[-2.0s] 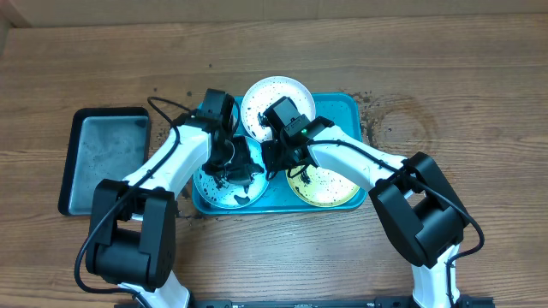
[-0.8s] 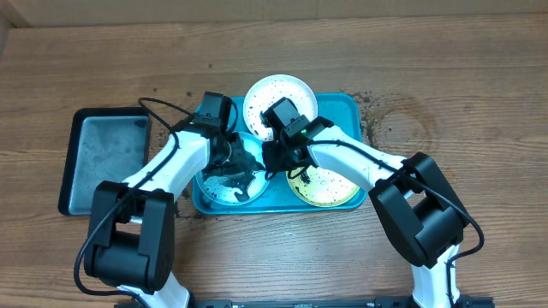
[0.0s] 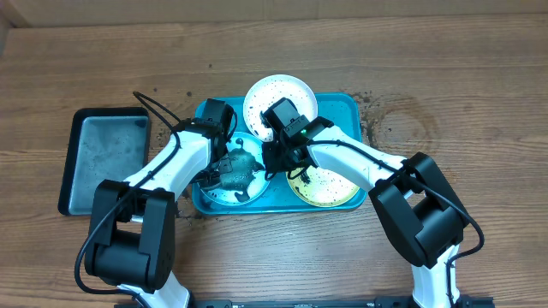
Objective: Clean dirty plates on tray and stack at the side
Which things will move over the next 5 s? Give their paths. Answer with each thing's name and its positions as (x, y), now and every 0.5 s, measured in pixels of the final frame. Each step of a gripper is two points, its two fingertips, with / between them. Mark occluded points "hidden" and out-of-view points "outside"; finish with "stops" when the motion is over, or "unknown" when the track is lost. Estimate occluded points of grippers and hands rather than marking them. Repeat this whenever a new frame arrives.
light blue plate: (233, 169) (233, 169) (248, 127) (230, 113) (223, 106) (225, 102) (234, 109) (232, 119) (326, 93) (390, 99) (409, 120)
dark sponge: (228, 175) (223, 131) (172, 139) (153, 148) (146, 151) (146, 151) (148, 151) (148, 151) (148, 151) (148, 151) (152, 148)
robot's left gripper: (204, 172)/(204, 172) (217, 120)/(217, 120) (166, 127)/(166, 127) (137, 140)/(137, 140) (137, 140)/(137, 140) (139, 140)/(139, 140) stops
robot's right gripper: (272, 164)/(272, 164) (270, 158)/(270, 158) (288, 112)/(288, 112) (264, 85)/(264, 84) (242, 83)/(242, 83) (240, 69)/(240, 69) (249, 77)/(249, 77) (252, 97)/(252, 97) (368, 85)/(368, 85) (440, 106)/(440, 106) (436, 122)/(452, 130)

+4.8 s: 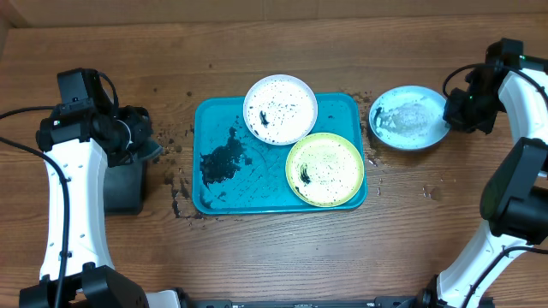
white plate: (280, 110) (280, 110) (280, 110) (280, 110) (274, 113) (251, 128) (233, 150) (239, 145) stops
dark sponge: (148, 151) (158, 144) (176, 141) (193, 139) (193, 139) (194, 139) (198, 139) (224, 142) (239, 145) (236, 146) (234, 148)
robot's left gripper: (142, 139)/(142, 138) (146, 134)/(146, 134) (184, 126)/(184, 126) (188, 127)/(189, 126) (189, 127)/(189, 127) (189, 127)/(189, 127) (193, 126)/(194, 126) (224, 132)/(224, 132) (243, 138)/(244, 138) (210, 146)/(210, 146) (237, 140)/(237, 140)
robot's right gripper: (446, 126)/(450, 128) (410, 96)/(425, 107) (319, 77)/(341, 77) (310, 96)/(323, 95) (309, 104)/(312, 104) (285, 123)/(285, 123) (267, 140)/(270, 140) (279, 137)/(279, 137) stops

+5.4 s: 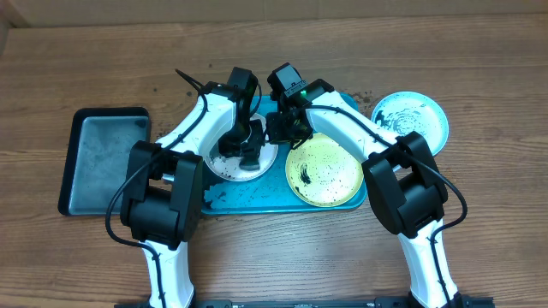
white plate: (240, 146) (240, 145) (242, 142) (245, 124) (244, 106) (242, 106) (242, 116) (242, 126) (288, 106) (393, 104) (413, 121)
dark sponge: (250, 160) (230, 150) (204, 135) (167, 125) (149, 125) (150, 125) (151, 125) (151, 125) (152, 125) (158, 121) (170, 117)
robot's left gripper: (247, 155)/(247, 155) (205, 153)/(205, 153) (207, 121)/(207, 121) (145, 113)/(145, 112) (144, 113)/(144, 113) (144, 113)/(144, 113) (146, 113)/(146, 113) (146, 113)/(146, 112) (146, 112)/(146, 112) (153, 109)/(153, 109) (166, 105)/(167, 105)
robot's right gripper: (278, 139)/(278, 139) (278, 139)/(278, 139) (277, 137)/(277, 137) (286, 103)/(286, 103) (258, 85)/(258, 85) (267, 78)/(267, 78) (274, 70)/(274, 70) (276, 101)/(276, 101) (318, 92)/(318, 92) (453, 106)/(453, 106) (445, 123)/(461, 131)

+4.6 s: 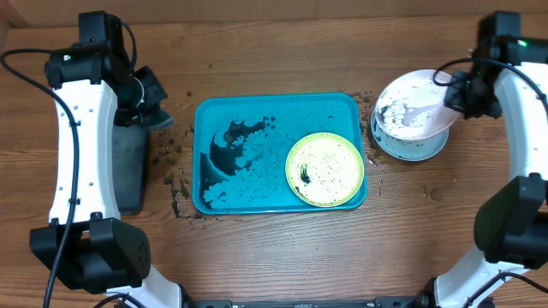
white plate: (417, 104) (412, 125) stops
yellow plate: (325, 169) (325, 169) (325, 169) (325, 169) (325, 169) (315, 168) (305, 166) (288, 162) (276, 159) (283, 163) (284, 163)
dark sponge: (160, 121) (172, 116) (174, 116) (176, 115) (176, 115) (188, 115) (201, 115) (215, 121) (225, 125) stops
robot's left gripper: (156, 108)/(156, 108) (168, 105)/(168, 105) (171, 103)/(171, 103) (171, 103)/(171, 103) (171, 103)/(171, 103) (171, 103)/(171, 103) (201, 103)/(202, 103) (223, 106)/(224, 106) stops
robot's right gripper: (461, 110)/(461, 110) (439, 126)/(456, 133) (362, 127)/(379, 128) (342, 142)/(358, 138) (348, 154)/(359, 151) (350, 172)/(358, 171) (338, 160)/(339, 160) (312, 152)/(313, 152) (313, 159)/(319, 159) (320, 165)/(326, 165) (322, 166)/(331, 165)

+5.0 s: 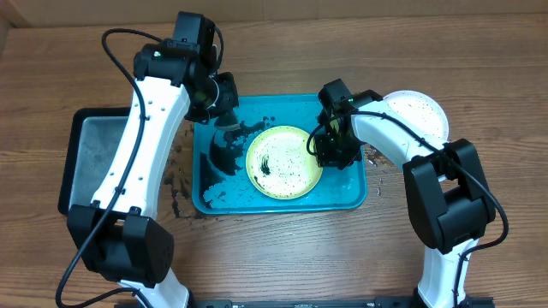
yellow plate: (284, 163) (287, 163) (287, 163) (287, 163) (287, 163) (288, 162) (287, 154) (285, 150) stops
dark sponge: (227, 122) (235, 127) (240, 132) (242, 135) (243, 133) (252, 136) (269, 147) (276, 150) (280, 148) (281, 148) (278, 152)
robot's left gripper: (227, 109)/(227, 108) (236, 113)/(236, 113) (244, 124)/(244, 124) (244, 124)/(244, 124) (245, 120)/(245, 120) (250, 122)/(250, 122) (274, 137)/(274, 137) (278, 137)/(278, 137) (276, 132)/(276, 132) (285, 142)/(285, 142) (258, 146)/(258, 146)
robot's right gripper: (322, 166)/(331, 165) (324, 163)/(333, 162) (323, 162)/(333, 161) (323, 162)/(333, 161) (323, 162)/(333, 161) (324, 160)/(331, 159) (323, 153)/(323, 153) stops

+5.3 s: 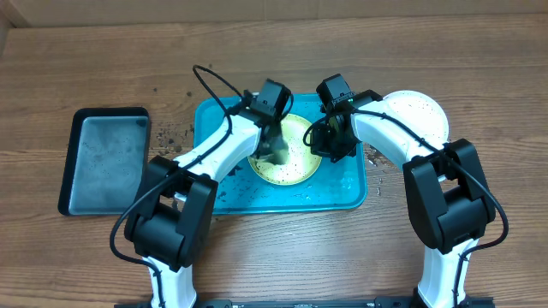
yellow plate: (285, 149) (286, 151) (286, 151) (284, 151) (283, 149) (283, 149) (284, 148) (287, 123) (309, 103) (293, 106) (283, 109)
dark sponge: (276, 154) (285, 156) (259, 147) (214, 130) (130, 147) (120, 161) (129, 171) stops
robot's left gripper: (260, 138)/(261, 138) (296, 147)/(296, 147) (250, 144)/(250, 144) (209, 110)/(209, 109) (121, 147)/(122, 147) (114, 169)/(122, 154) (111, 176)/(129, 142) (115, 173)/(133, 136) stops
robot's right gripper: (322, 154)/(322, 154) (324, 155)/(324, 155) (321, 155)/(321, 155) (321, 155)/(321, 155) (321, 152)/(321, 152) (321, 152)/(321, 152) (321, 150)/(321, 150) (325, 123)/(325, 123) (350, 99)/(350, 99) (343, 93)/(344, 93) (299, 93)/(299, 93)

